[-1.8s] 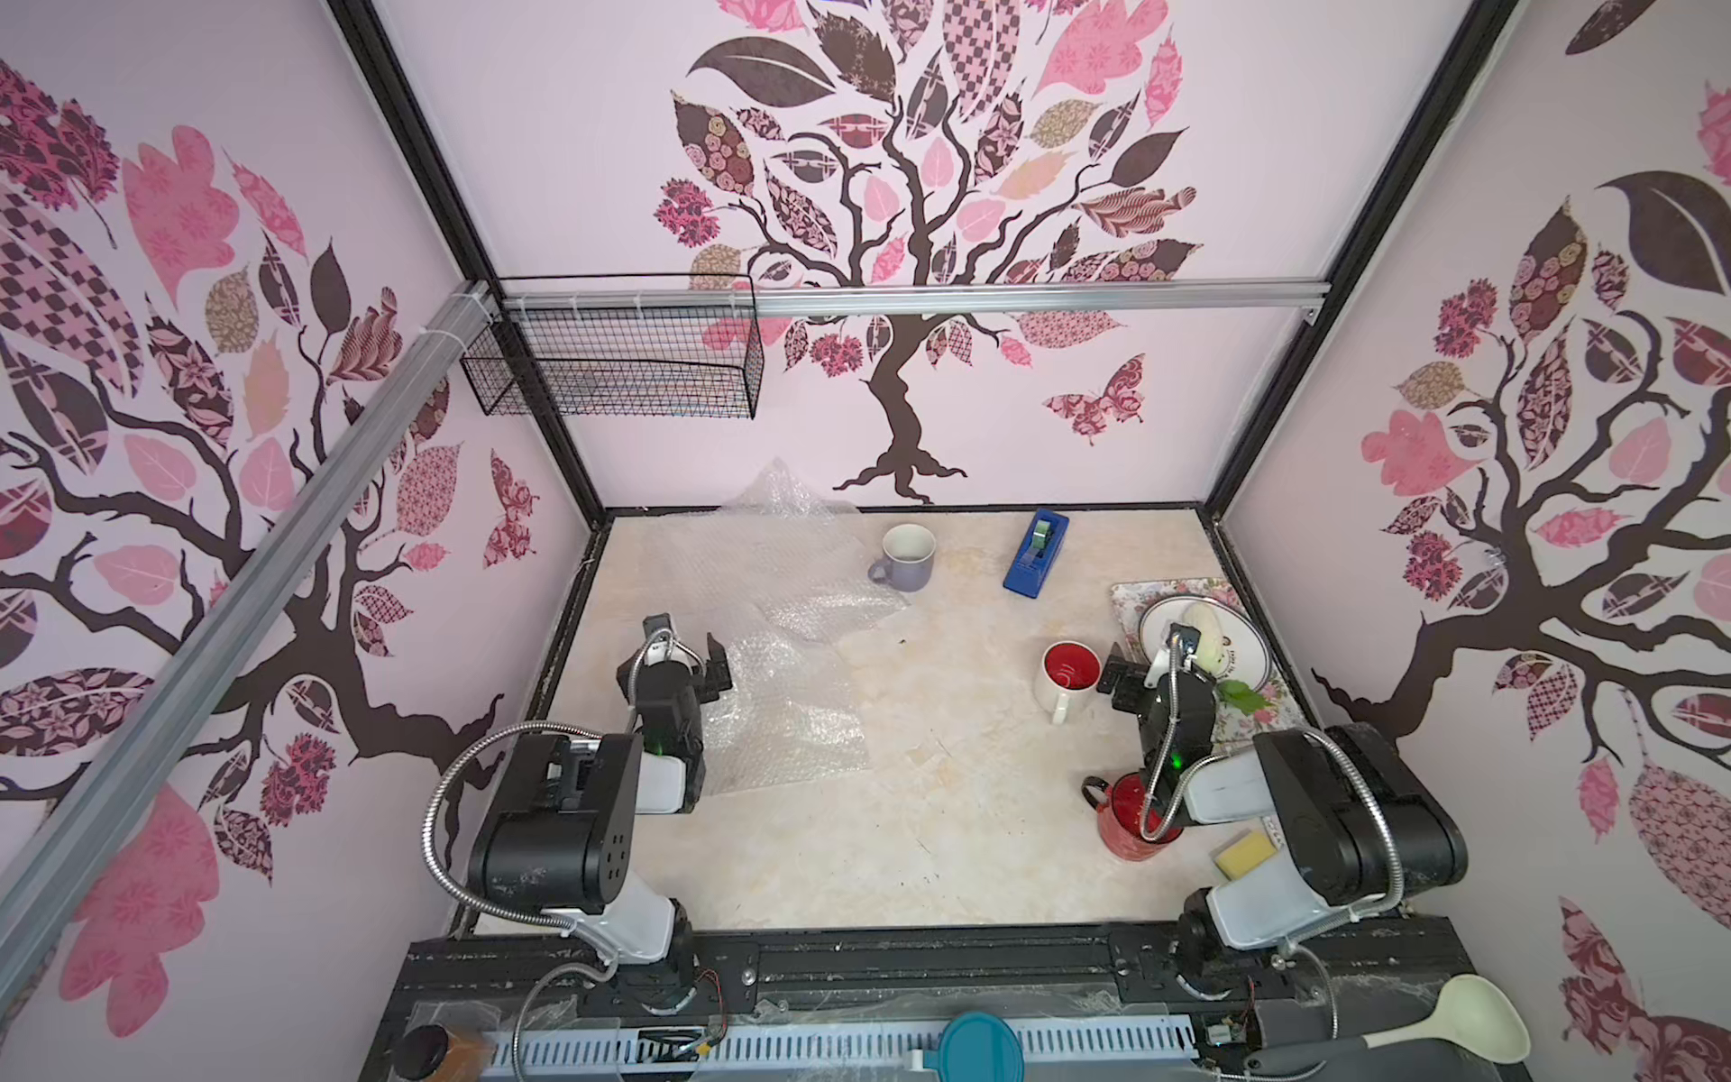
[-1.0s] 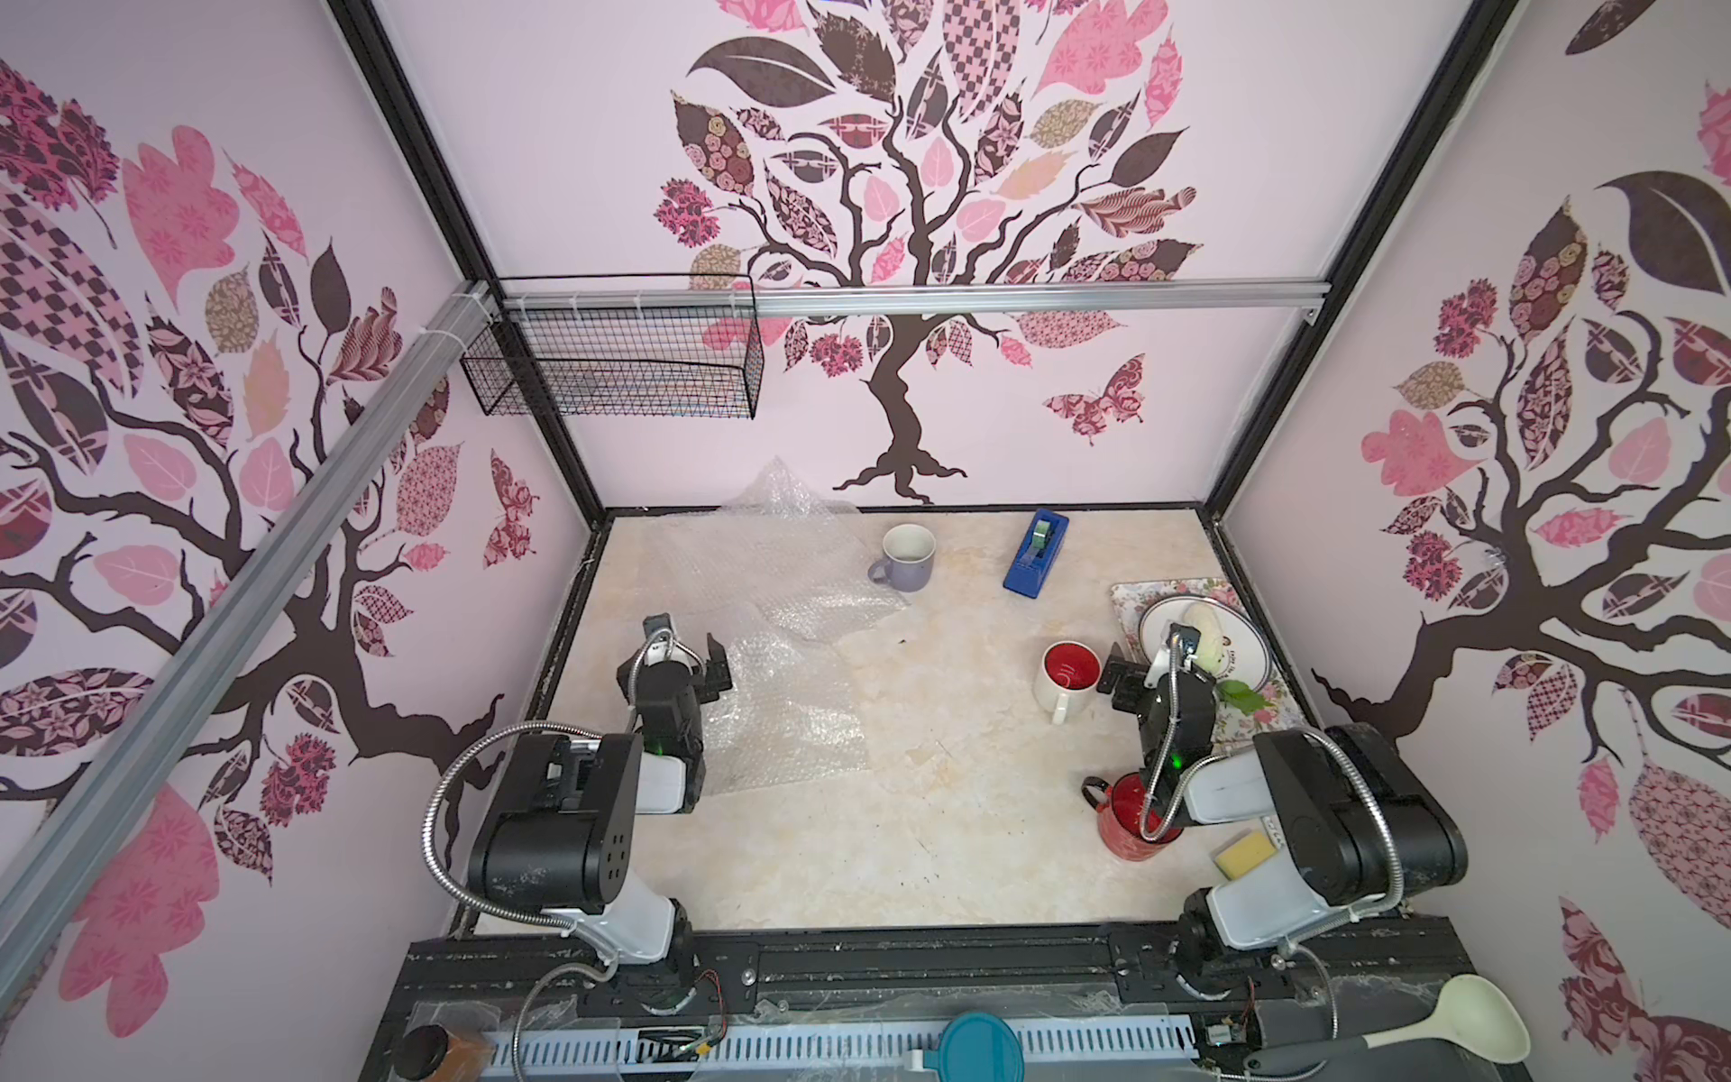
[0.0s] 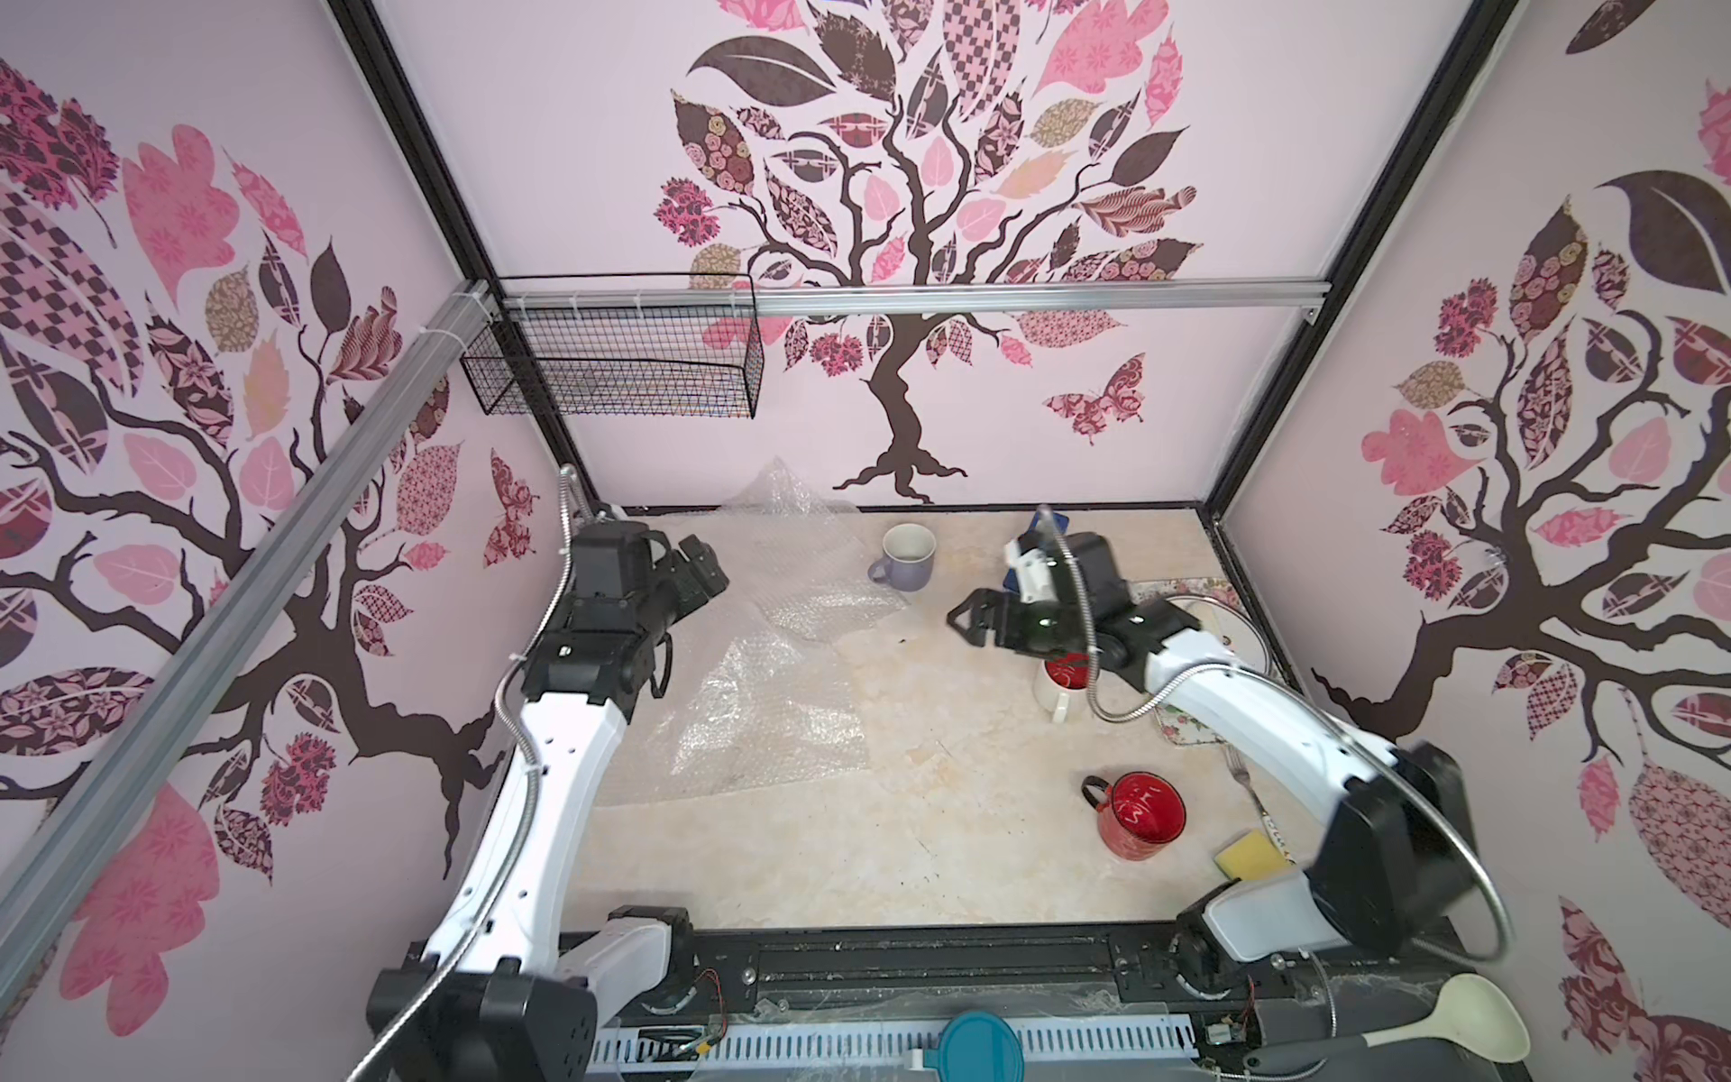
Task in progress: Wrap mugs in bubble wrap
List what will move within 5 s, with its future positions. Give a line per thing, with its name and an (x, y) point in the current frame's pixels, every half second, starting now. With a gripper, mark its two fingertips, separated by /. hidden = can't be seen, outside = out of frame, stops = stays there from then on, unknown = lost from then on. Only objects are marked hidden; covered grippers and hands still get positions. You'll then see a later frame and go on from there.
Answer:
bubble wrap sheet: (738, 706) (738, 706) (738, 706) (781, 702) (863, 724) (914, 739) stops
left gripper: (692, 536)/(725, 582) (708, 619)/(735, 663) (707, 646)/(734, 691) (710, 646)/(735, 690) (759, 658)/(777, 703) (797, 683)/(811, 729) (799, 724)/(811, 768) (798, 752)/(809, 798) (808, 681)/(820, 725) (815, 630)/(828, 674) (817, 622)/(830, 668)
right gripper: (949, 619)/(979, 592) (848, 698)/(857, 661) (828, 692)/(832, 665) (869, 669)/(870, 655) (963, 714)/(963, 703) (1022, 752)/(1022, 741) (1059, 715)/(1067, 684) (1171, 720)/(1198, 682) (1165, 757)/(1192, 719) (1158, 789)/(1182, 755) (1150, 809)/(1166, 787)

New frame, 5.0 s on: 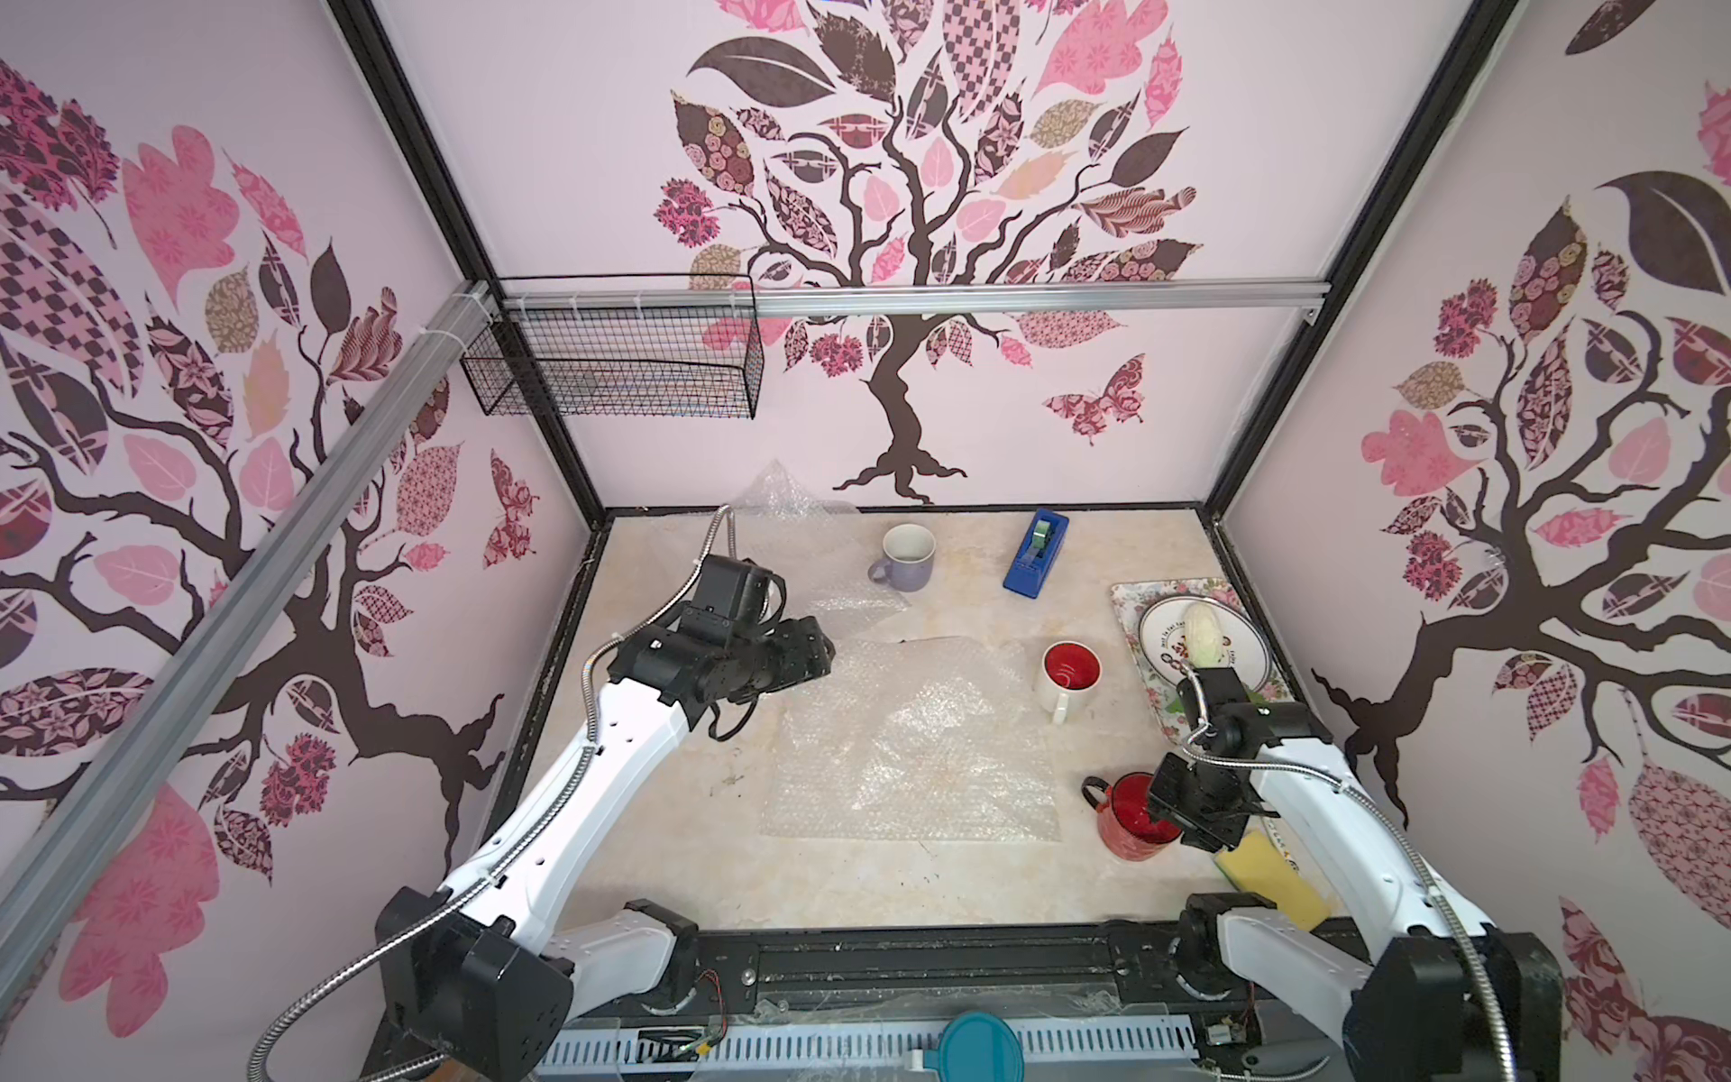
bubble wrap sheet: (914, 738) (914, 738) (914, 738) (914, 738) (914, 738) (914, 738) (914, 738) (914, 738) (910, 737) (894, 733) (874, 727)
red mug with black handle: (1139, 814) (1066, 783) (993, 752) (928, 722) (910, 712) stops
left gripper: (817, 622)/(830, 668) (790, 633)/(806, 678) (764, 643)/(781, 687) (742, 653)/(761, 696) (744, 659)/(763, 702) (744, 658)/(763, 703) (775, 639)/(792, 684) (798, 626)/(815, 669) (799, 624)/(815, 668) (808, 626)/(821, 671) (834, 643)/(841, 687)
right gripper: (1150, 809)/(1166, 787) (1078, 777)/(1088, 757) (1006, 745)/(1011, 727) (941, 714)/(941, 698) (917, 704)/(917, 688) (912, 720)/(908, 697) (996, 773)/(999, 735) (1038, 821)/(1044, 780) (1024, 811)/(1026, 786) (981, 755)/(982, 744) (917, 700)/(920, 692)

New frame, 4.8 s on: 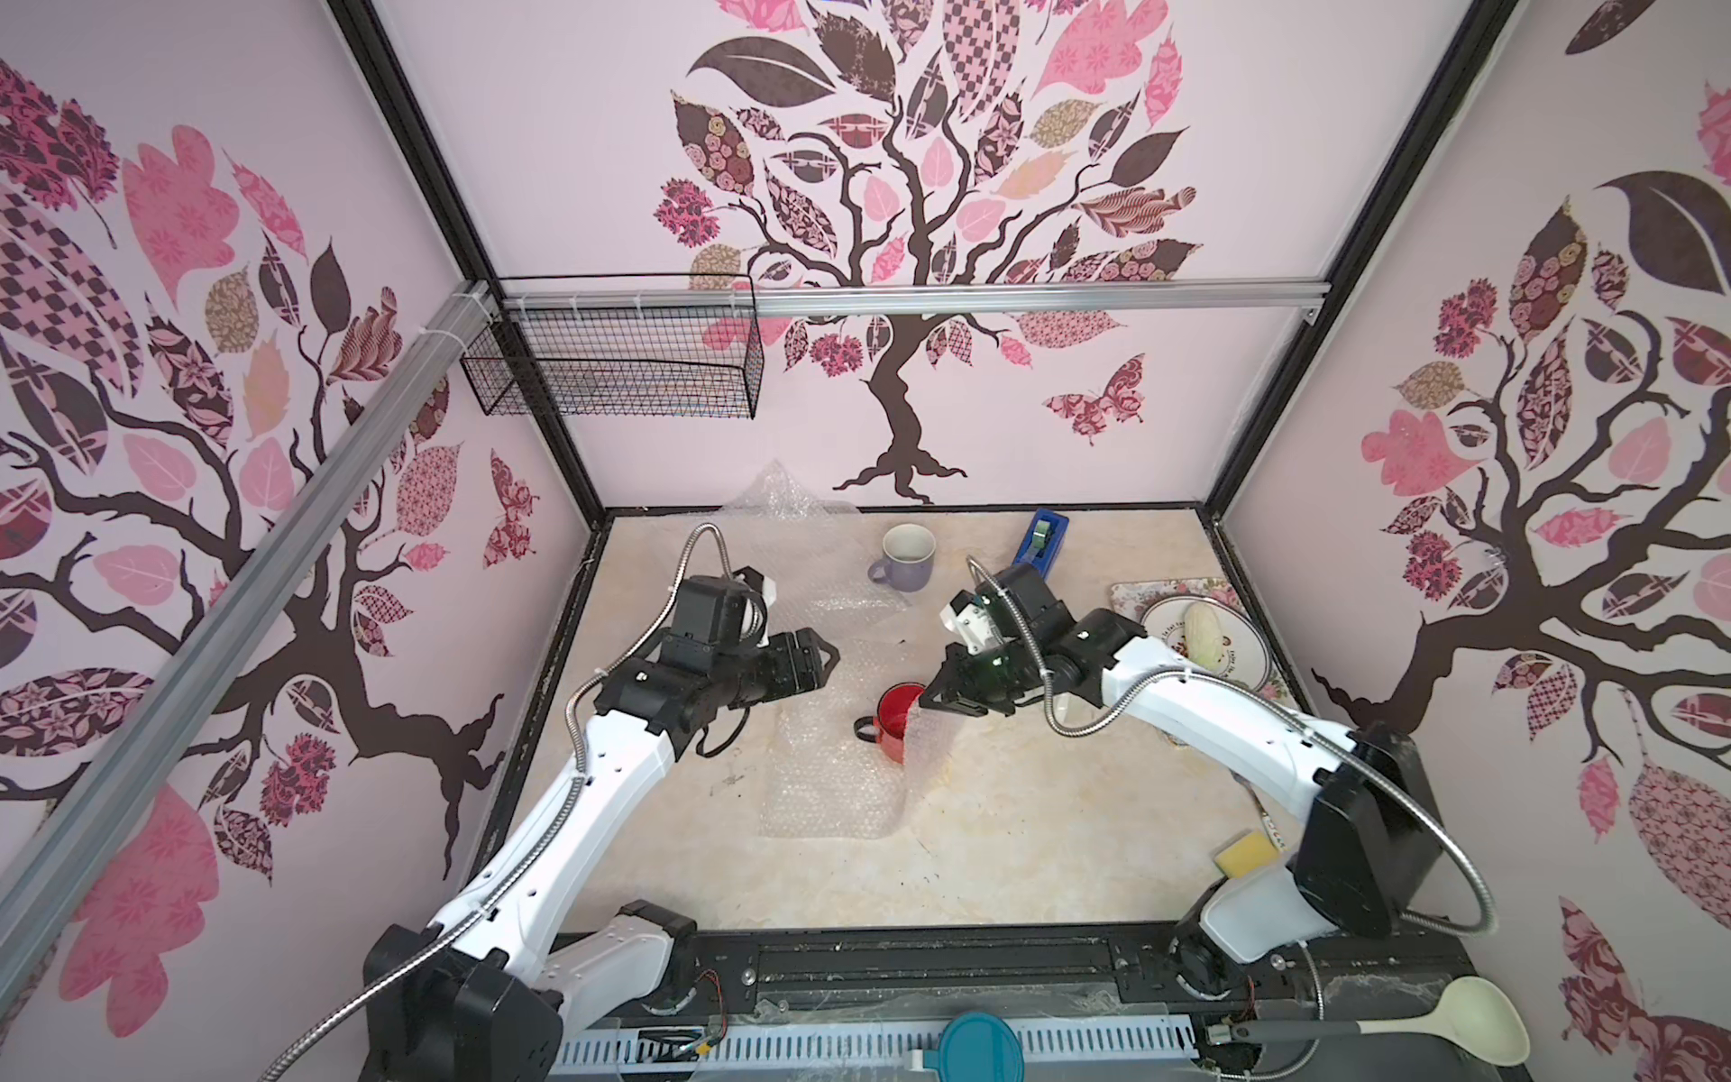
left gripper: (822, 633)/(830, 676) (852, 659)/(857, 703) (882, 685)/(883, 729) (890, 692)/(891, 738) (890, 692)/(892, 736) (881, 685)/(884, 729) (839, 664)/(843, 706) (791, 642)/(797, 681) (801, 643)/(808, 670) (833, 637)/(835, 645) (876, 682)/(874, 692)
right gripper: (922, 703)/(925, 695) (908, 695)/(912, 687) (894, 687)/(899, 678) (906, 692)/(914, 671) (932, 705)/(946, 662) (925, 731)/(936, 685) (917, 737)/(924, 693) (917, 727)/(922, 687) (915, 722)/(921, 681) (910, 701)/(921, 657) (919, 662)/(941, 617)

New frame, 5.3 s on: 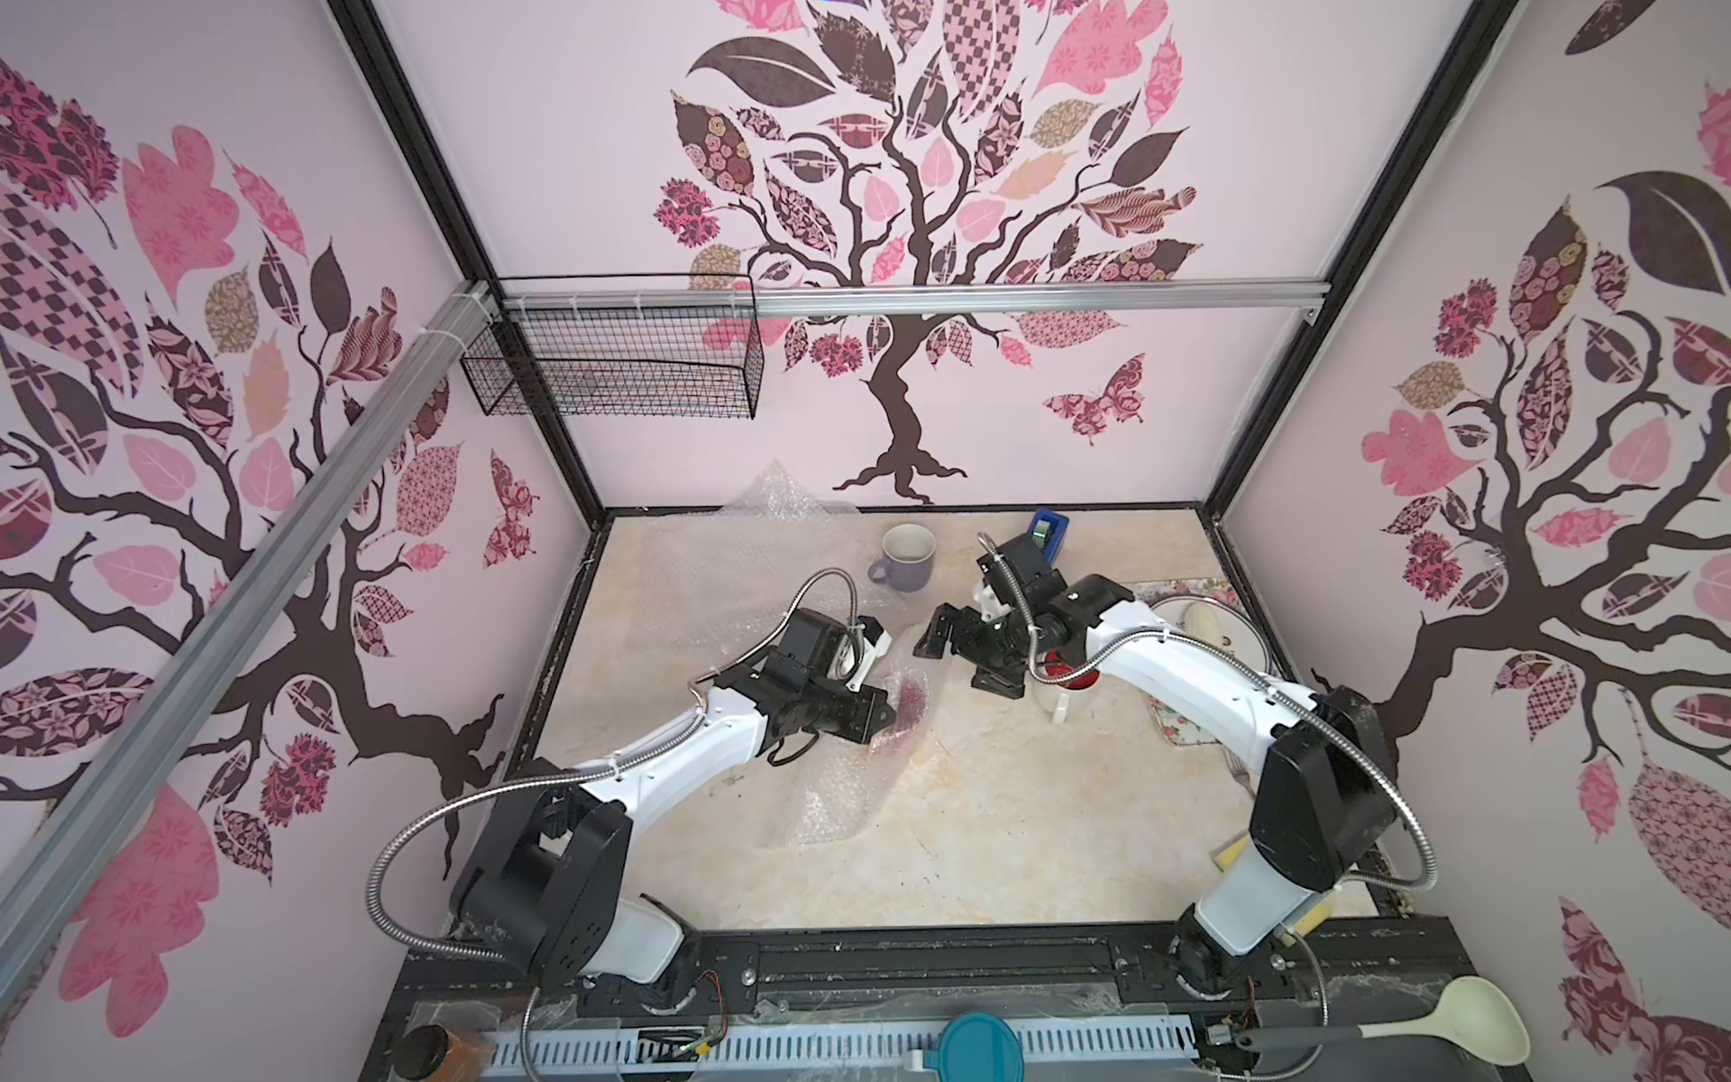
right gripper: (914, 655)/(941, 606) (896, 688)/(916, 641) (900, 705)/(914, 661) (899, 712)/(910, 669) (898, 719)/(907, 676) (904, 680)/(920, 632) (893, 694)/(906, 647) (898, 718)/(905, 674) (922, 661)/(936, 619) (949, 584)/(974, 544) (925, 609)/(949, 568)

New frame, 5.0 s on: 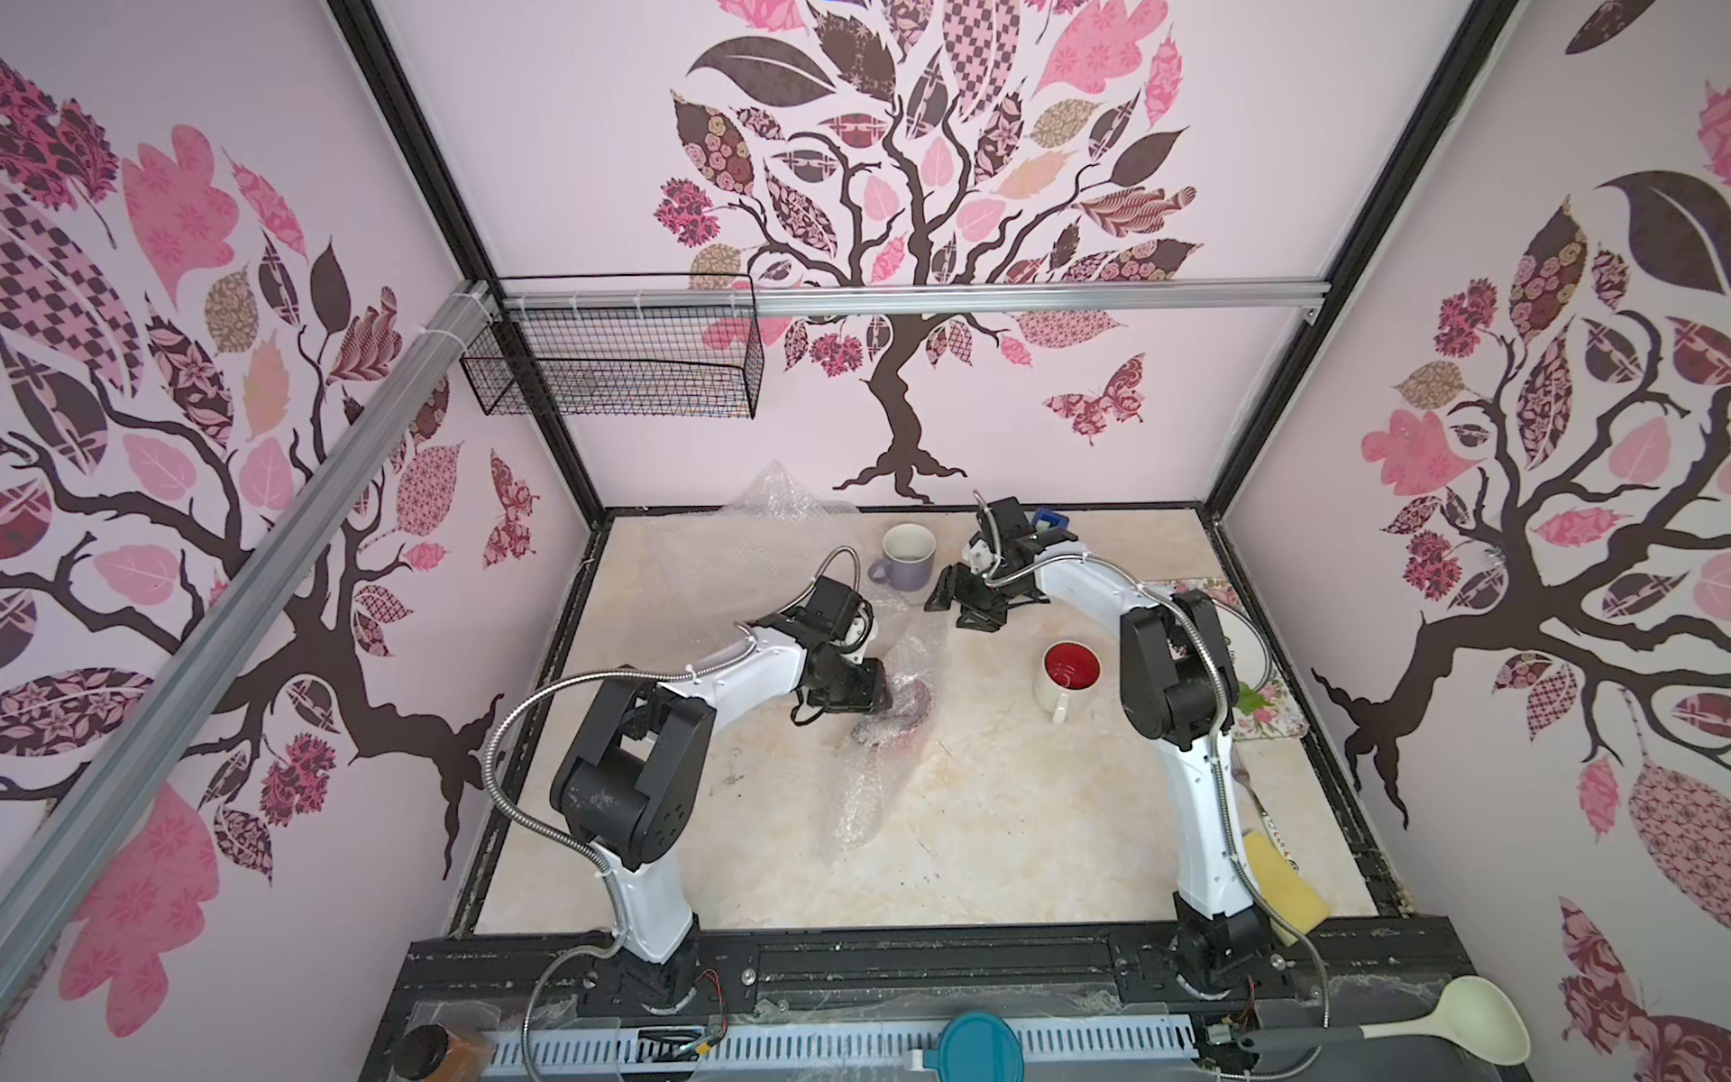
right gripper: (925, 609)/(949, 568) (925, 611)/(936, 601) (933, 600)/(940, 593) (926, 610)/(931, 604) (906, 663)/(912, 657) (908, 684)/(913, 677) (907, 688)/(912, 680) (902, 675)/(907, 666) (895, 663)/(901, 655) (899, 675)/(905, 667) (896, 694)/(901, 684)

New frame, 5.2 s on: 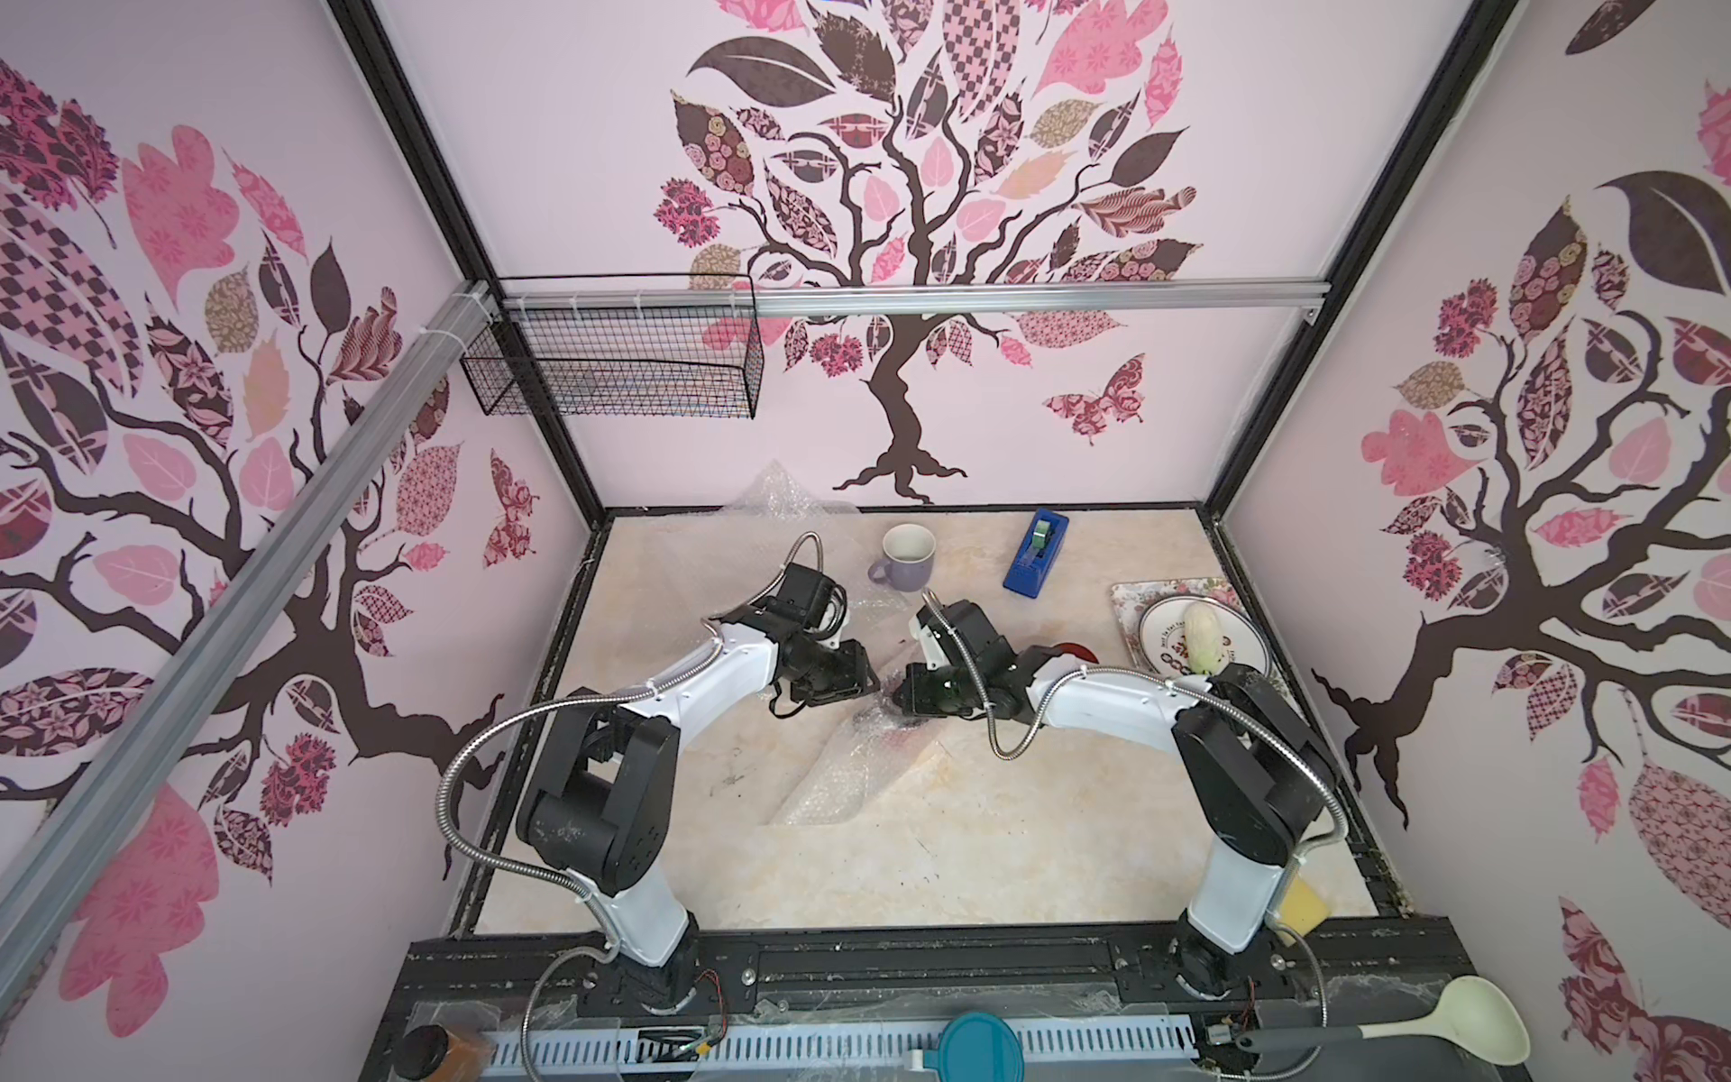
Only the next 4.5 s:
bubble wrap sheet: (874, 730) (874, 730) (874, 730) (876, 730) (876, 730) (876, 730) (876, 730) (876, 730) (890, 722) (902, 702)
left gripper: (879, 682)/(876, 690) (884, 682)/(882, 690) (884, 682)/(882, 690) (884, 682)/(882, 690) (873, 670)/(873, 684) (814, 614)/(830, 655) (803, 752)/(819, 803) (814, 779)/(817, 825) (841, 779)/(844, 790) (896, 676)/(896, 687)
right gripper: (893, 703)/(898, 692) (890, 709)/(893, 692) (893, 683)/(905, 644) (916, 655)/(942, 613) (914, 701)/(932, 658) (912, 717)/(925, 674) stops

